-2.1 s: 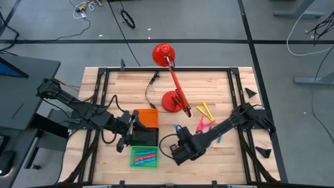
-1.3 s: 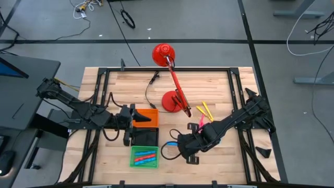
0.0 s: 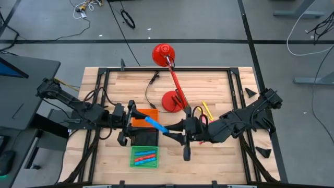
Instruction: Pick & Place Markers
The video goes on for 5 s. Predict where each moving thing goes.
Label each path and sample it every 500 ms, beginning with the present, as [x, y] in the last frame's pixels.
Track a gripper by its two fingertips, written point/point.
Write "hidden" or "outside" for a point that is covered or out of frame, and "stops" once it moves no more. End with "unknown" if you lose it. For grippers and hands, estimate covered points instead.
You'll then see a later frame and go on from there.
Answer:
thick blue marker: [157, 125] [153, 116] [151, 116] [148, 118] [146, 120] [145, 122] [141, 125] [135, 130] [129, 137] [123, 143] [129, 147]
robot's left gripper: [151, 118]/[148, 128] [150, 115]/[149, 126] [158, 114]/[158, 126] [161, 116]/[161, 123] [161, 118]/[161, 122] [156, 119]/[156, 122] [152, 129]/[152, 132] [139, 133]/[139, 135] [122, 138]/[123, 140] [118, 140]/[118, 142] [130, 146]/[130, 149]
robot's right gripper: [162, 132]/[163, 128] [158, 126]/[159, 122] [155, 125]/[156, 121] [155, 125]/[156, 122] [155, 126]/[155, 122] [160, 134]/[160, 121] [167, 127]/[168, 113] [166, 121]/[167, 107] stops

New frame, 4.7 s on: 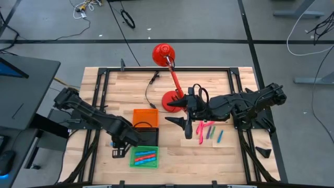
thick blue marker: [121, 145] [134, 148] [144, 151] [145, 153] [145, 154] stops
robot's left gripper: [120, 143]/[120, 145] [136, 147]/[136, 150] [142, 150]/[142, 152] [143, 153]/[142, 155] [142, 153]/[141, 155] [141, 155]/[141, 159] [141, 153]/[141, 162] [144, 154]/[143, 163] [155, 141]/[154, 151] [157, 130]/[158, 140] [160, 124]/[160, 134]
robot's right gripper: [165, 117]/[167, 104] [166, 119]/[168, 106] [166, 122]/[167, 109] [166, 122]/[167, 109] [166, 122]/[168, 109] [166, 122]/[168, 109] [167, 122]/[168, 109] [167, 122]/[168, 109] [167, 122]/[168, 109] [167, 124]/[168, 111] [170, 125]/[171, 112]

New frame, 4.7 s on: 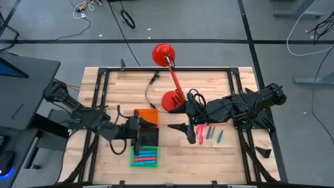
robot's right gripper: [168, 126]/[169, 113] [178, 121]/[182, 110] [197, 126]/[202, 115] [215, 126]/[220, 116] [226, 128]/[230, 118] [226, 133]/[229, 124] [223, 132]/[229, 127] [219, 131]/[227, 132] [218, 129]/[226, 131] [219, 130]/[225, 132] [221, 131]/[223, 131]

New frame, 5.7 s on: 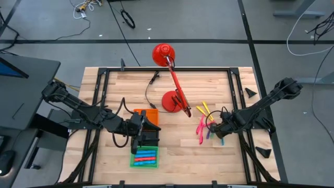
slim teal marker: [222, 139] [221, 140] [210, 134] [199, 129] [189, 124] [182, 121] [170, 129] [156, 140] [144, 161] stops
robot's left gripper: [161, 130]/[160, 140] [161, 130]/[160, 139] [162, 126]/[161, 135] [162, 125]/[162, 134] [162, 122]/[162, 131] [164, 115]/[164, 124] [164, 115]/[163, 124] [165, 115]/[164, 118] [165, 118]/[164, 115] [163, 131]/[160, 133] [149, 129]/[151, 136]
robot's right gripper: [220, 131]/[221, 131] [217, 132]/[218, 131] [210, 134]/[211, 133] [195, 127]/[195, 126] [190, 115]/[190, 114] [182, 114]/[182, 113] [171, 116]/[171, 116] [169, 117]/[169, 117] [174, 124]/[174, 124] [176, 128]/[176, 128] [184, 100]/[184, 100]

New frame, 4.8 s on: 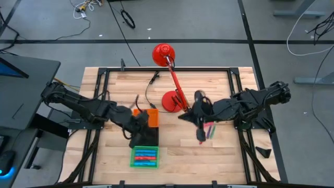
robot's left gripper: [157, 137]/[155, 143] [144, 124]/[144, 132] [141, 136]/[136, 144] [138, 148]/[134, 156] [141, 154]/[135, 160] [142, 157]/[138, 164] [142, 158]/[139, 165] [142, 157]/[140, 163] [141, 157]/[139, 164] [142, 158]/[140, 165] [144, 154]/[141, 161]
robot's right gripper: [178, 117]/[178, 117] [189, 84]/[189, 84] [189, 79]/[189, 79] [189, 81]/[189, 81] [191, 83]/[191, 83] stops

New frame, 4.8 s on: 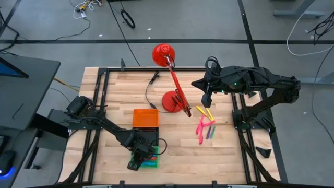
thick blue marker: [145, 155] [146, 154] [147, 152] [149, 152] [152, 150] [151, 152] stops
green basket: [144, 157] [145, 156] [145, 154] [148, 155] [151, 152] [150, 155] stops
thick red marker: [145, 158] [146, 157] [146, 155] [148, 156] [152, 153] [151, 156] stops
thick blue marker: [145, 151] [146, 150] [147, 149] [149, 149] [152, 147] [151, 149] stops
thick blue marker: [145, 163] [145, 162] [145, 160] [148, 161] [151, 159] stops
robot's left gripper: [143, 156]/[140, 163] [143, 155]/[141, 161] [145, 153]/[142, 160] [147, 150]/[145, 157] [149, 152]/[147, 158] [148, 154]/[147, 159] [151, 155]/[150, 160] [150, 156]/[149, 160] [149, 160]/[148, 163] stops
robot's right gripper: [192, 84]/[192, 84] [192, 84]/[192, 84] [191, 87]/[191, 87] [187, 88]/[187, 88] stops

